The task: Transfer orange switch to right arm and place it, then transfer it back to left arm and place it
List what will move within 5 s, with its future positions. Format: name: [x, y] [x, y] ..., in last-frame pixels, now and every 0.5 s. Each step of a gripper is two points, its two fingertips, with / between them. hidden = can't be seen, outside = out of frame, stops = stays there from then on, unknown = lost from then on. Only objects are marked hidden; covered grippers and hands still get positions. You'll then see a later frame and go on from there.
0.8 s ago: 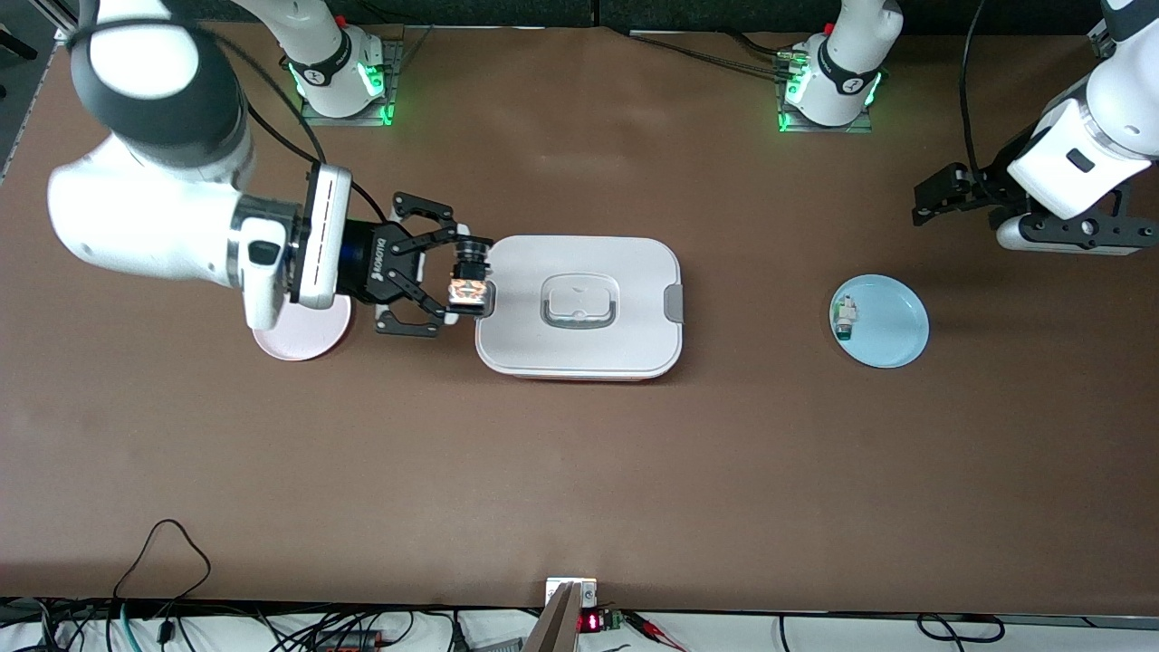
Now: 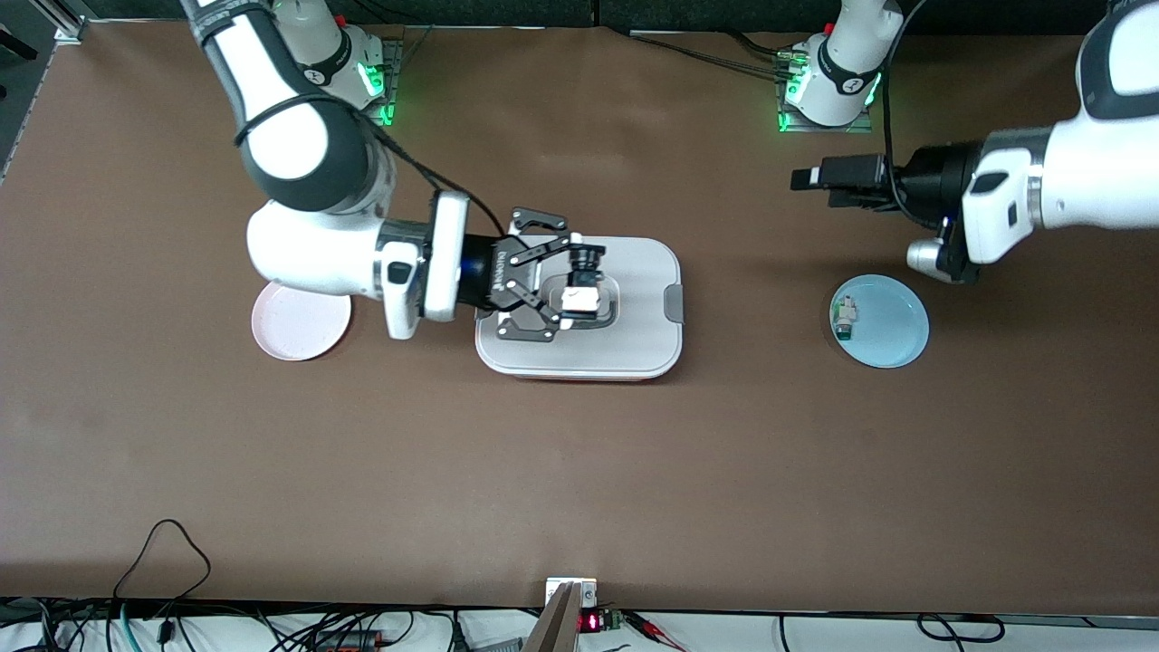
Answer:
orange and black switch: [583, 284] [609, 273] [634, 263] [634, 264] [635, 264] [636, 264] [636, 264] [636, 266] [648, 265] [720, 256] [808, 255]
robot's left gripper: [792, 182]/[825, 199] [798, 246]/[801, 249] [714, 269]/[711, 269] [664, 273]/[663, 270] [636, 285]/[637, 279] [620, 284]/[622, 281] [618, 285]/[619, 283] [617, 285]/[619, 283] [620, 281]/[622, 279] [695, 261]/[700, 267] [795, 252]/[802, 266]
robot's right gripper: [600, 313]/[607, 255] [629, 299]/[637, 240] [647, 296]/[656, 237] [648, 297]/[656, 238] [648, 298]/[656, 240] [649, 298]/[657, 240] [648, 299]/[657, 241] [643, 305]/[655, 229] [641, 308]/[654, 230] [568, 354]/[588, 278] [447, 386]/[471, 322]

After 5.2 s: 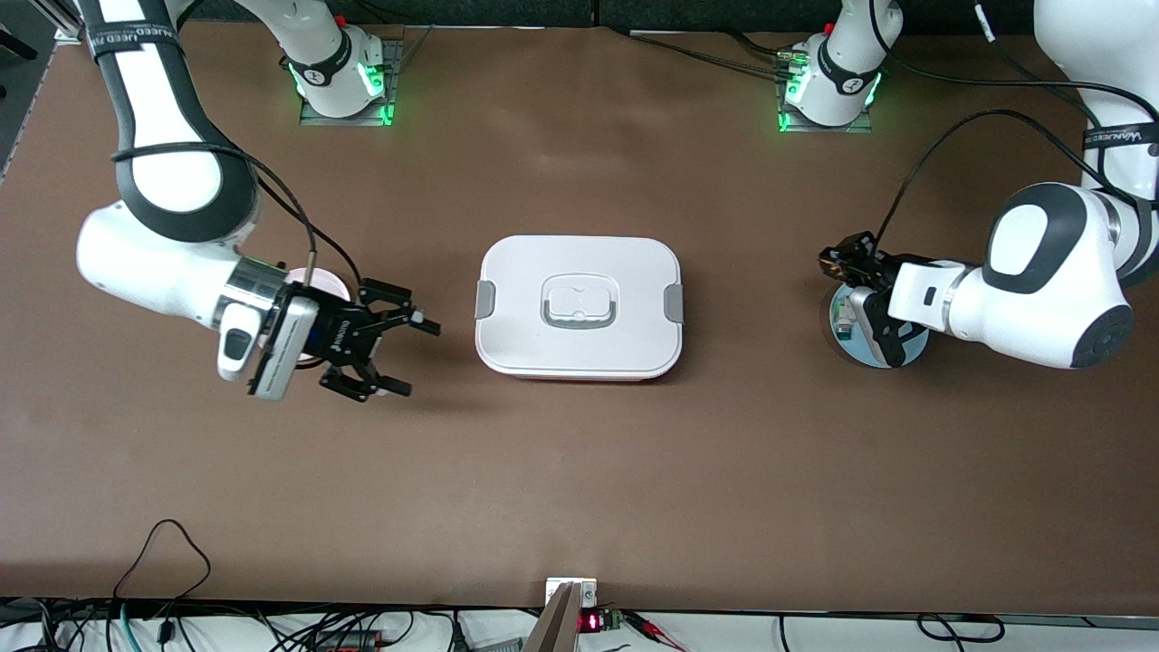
orange and black switch: [846, 257] [896, 261] hidden hidden hidden hidden [880, 328] stops
robot's left gripper: [825, 254]/[832, 269] [880, 271]/[882, 289] [897, 305]/[899, 323] [875, 316]/[877, 332] [869, 319]/[871, 339] [878, 306]/[882, 352] [899, 304]/[905, 352] [931, 299]/[961, 346] [975, 264]/[1036, 294] [1006, 239]/[1079, 256] [977, 230]/[1054, 247]
robot's right gripper: [409, 389]/[437, 334] [366, 345]/[405, 314] [290, 277]/[348, 269] [168, 253]/[241, 256] [74, 251]/[146, 265] [37, 248]/[109, 263] [53, 257]/[125, 264] [58, 226]/[128, 233] [55, 218]/[126, 227] stops

